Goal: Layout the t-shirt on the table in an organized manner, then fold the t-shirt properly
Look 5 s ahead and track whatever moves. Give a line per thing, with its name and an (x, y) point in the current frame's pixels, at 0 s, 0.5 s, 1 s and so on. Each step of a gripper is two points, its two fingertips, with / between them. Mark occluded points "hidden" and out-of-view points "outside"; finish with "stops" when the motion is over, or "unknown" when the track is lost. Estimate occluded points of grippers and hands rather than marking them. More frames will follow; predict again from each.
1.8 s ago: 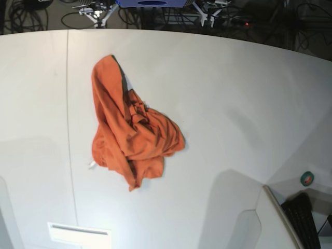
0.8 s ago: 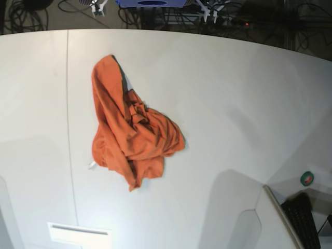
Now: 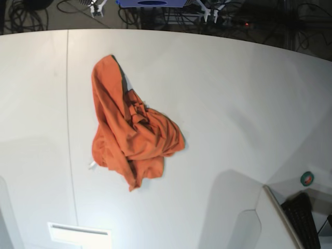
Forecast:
orange t-shirt: (132, 130) (132, 130) (132, 130) (132, 130) (132, 130) (132, 130) (132, 130) (132, 130) (134, 129) (137, 128) (141, 127)
robot's left gripper: (205, 0)/(205, 0) outside outside (243, 23)/(243, 23) (270, 53)/(260, 54) (276, 79)/(266, 80) (276, 81)/(266, 82) (271, 75)/(261, 75) (247, 86)/(247, 86) (236, 91)/(236, 91) (272, 119)/(268, 119)
robot's right gripper: outside outside outside (102, 40)/(102, 40) (135, 78)/(133, 79) (145, 99)/(132, 104) (147, 101)/(124, 109) (133, 97)/(112, 100) (122, 97)/(122, 97) (115, 94)/(115, 94) (188, 79)/(188, 79)

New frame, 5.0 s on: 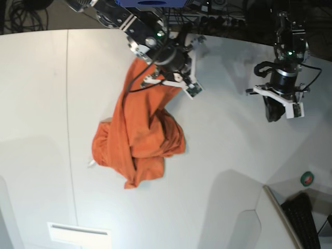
orange t-shirt: (141, 127) (150, 121) (151, 119) (151, 119) (151, 119) (154, 125) (155, 129) (146, 113) (146, 113) (145, 111) (144, 123)
robot's left gripper: (272, 119)/(268, 119) (283, 101)/(279, 102) (225, 96)/(221, 96) (187, 92)/(184, 92) (193, 87)/(193, 87) (202, 87)/(202, 87) (234, 92)/(234, 92) (221, 77)/(214, 76) (227, 72)/(213, 76) (202, 79)/(189, 85) (205, 101)/(204, 101)
robot's right gripper: (188, 79)/(188, 79) (213, 100)/(200, 109) (126, 163)/(115, 169) (123, 186)/(109, 189) (130, 180)/(113, 182) (126, 180)/(125, 180) (86, 167)/(85, 167) (79, 122)/(78, 122) (79, 121)/(78, 121) (79, 121)/(77, 121) (82, 111)/(81, 111)

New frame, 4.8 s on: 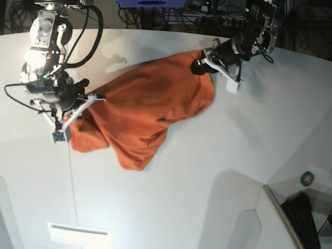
orange t-shirt: (144, 107) (144, 145) (130, 165) (120, 172) (126, 133) (132, 128) (135, 127) (135, 127) (136, 128) (133, 123) (125, 137)
robot's left gripper: (195, 73)/(195, 73) (217, 182)/(217, 182) outside (204, 142)/(203, 143) (208, 99)/(207, 99) (221, 87)/(220, 87) (223, 85)/(223, 86) (223, 85)/(223, 86) (224, 86)/(224, 86) (223, 86)/(223, 86) (217, 136)/(217, 136)
robot's right gripper: (79, 119)/(77, 119) (72, 178)/(70, 178) outside (66, 135)/(64, 134) (76, 85)/(68, 85) (76, 132)/(56, 132) (105, 141)/(85, 145) (102, 135)/(83, 139) (89, 139)/(87, 139) (43, 96)/(41, 96) (23, 127)/(22, 127)

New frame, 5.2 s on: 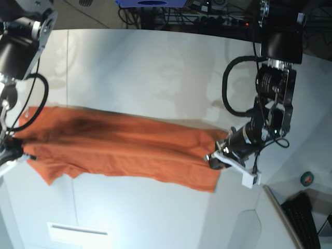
orange t-shirt: (122, 148) (110, 207) (112, 218) (123, 146) (123, 144) (123, 143) (123, 143) (123, 143) (123, 141) (122, 135) (122, 129)
robot's left gripper: (213, 164)/(212, 164) outside (217, 230)/(216, 230) (220, 132)/(219, 132) (220, 129)/(220, 129) (221, 128)/(220, 128) (222, 128)/(221, 128) (221, 128)/(221, 128) (221, 127)/(221, 128) (226, 111)/(225, 111) (238, 108)/(223, 114)
robot's right gripper: (15, 157)/(14, 156) outside outside (28, 115)/(27, 115) (41, 128)/(22, 120) (38, 119)/(21, 109) (48, 110)/(33, 100) (47, 107)/(36, 100) (42, 103)/(41, 102) (40, 69)/(39, 69) (42, 62)/(41, 62)

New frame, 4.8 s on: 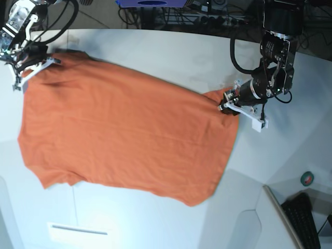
orange t-shirt: (122, 130) (123, 128) (124, 126) (124, 125) (125, 120) (123, 111) (120, 109) (119, 116) (119, 120) (121, 123) (125, 125)
robot's left gripper: (229, 108)/(222, 111) (283, 105)/(269, 114) (254, 79)/(241, 88) (239, 86)/(227, 94) (242, 82)/(241, 83) (236, 76)/(235, 76) (227, 79)/(226, 80) (225, 101)/(224, 101) (228, 109)/(228, 109) (229, 109)/(228, 110) (236, 114)/(236, 115)
robot's right gripper: (41, 64)/(41, 64) (41, 61)/(41, 61) (41, 62)/(41, 62) (41, 62)/(41, 61) (36, 58)/(35, 58) (38, 38)/(37, 38) (32, 63)/(31, 63) (30, 79)/(30, 79) (30, 90)/(30, 90) (37, 105)/(37, 105) (39, 112)/(38, 111)

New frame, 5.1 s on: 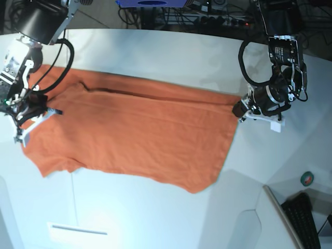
orange t-shirt: (125, 126) (126, 126) (126, 126) (125, 126) (125, 126) (125, 126) (129, 115) (134, 93) (137, 92) stops
robot's left gripper: (237, 114)/(237, 115) (235, 121)/(235, 121) (236, 121)/(235, 121) (255, 123)/(241, 140) (241, 122)/(241, 122) (232, 114)/(232, 114) (236, 87)/(236, 88) (246, 65)/(246, 65) (250, 67)/(250, 67) (255, 102)/(255, 102) (292, 95)/(274, 98)
robot's right gripper: (42, 114)/(41, 114) (41, 116)/(41, 115) (41, 115)/(41, 115) (43, 119)/(27, 114) (43, 91)/(41, 91) (52, 84)/(52, 84) (49, 74)/(49, 74) (46, 56)/(46, 56) (41, 61)/(40, 61) (26, 136)/(26, 136) (59, 164)/(43, 155)

